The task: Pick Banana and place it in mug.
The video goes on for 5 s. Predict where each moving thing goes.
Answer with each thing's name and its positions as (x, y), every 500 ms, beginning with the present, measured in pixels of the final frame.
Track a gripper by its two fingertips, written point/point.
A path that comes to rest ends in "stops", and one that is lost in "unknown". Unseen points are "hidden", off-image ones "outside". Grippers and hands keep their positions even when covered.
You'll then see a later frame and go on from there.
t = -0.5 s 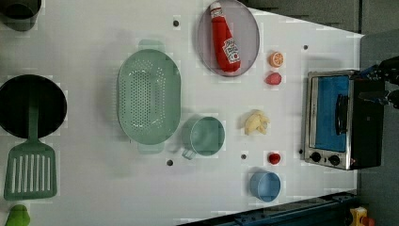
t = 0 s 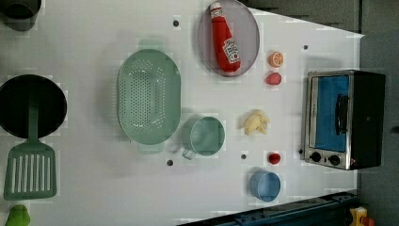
yellow peeled toy banana: (256, 122) (256, 122) (256, 122) (261, 124) (268, 126) (276, 129) (309, 125) (324, 124) (255, 150) (208, 146) (205, 141)
black robot gripper: outside outside (258, 121)/(275, 136) (260, 122)/(275, 135) (264, 123)/(275, 133) (268, 125)/(274, 130) (301, 120)/(307, 124) (314, 117)/(321, 120) (243, 145)/(251, 149) (202, 139)/(209, 145) (207, 135)/(217, 144)

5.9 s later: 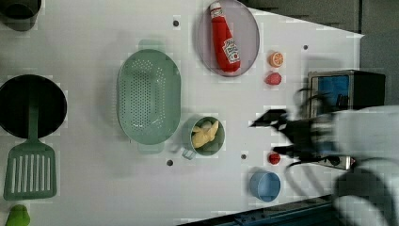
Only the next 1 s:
black robot gripper: (251, 126)/(272, 149) (350, 105)/(360, 137) (371, 112)/(375, 126)

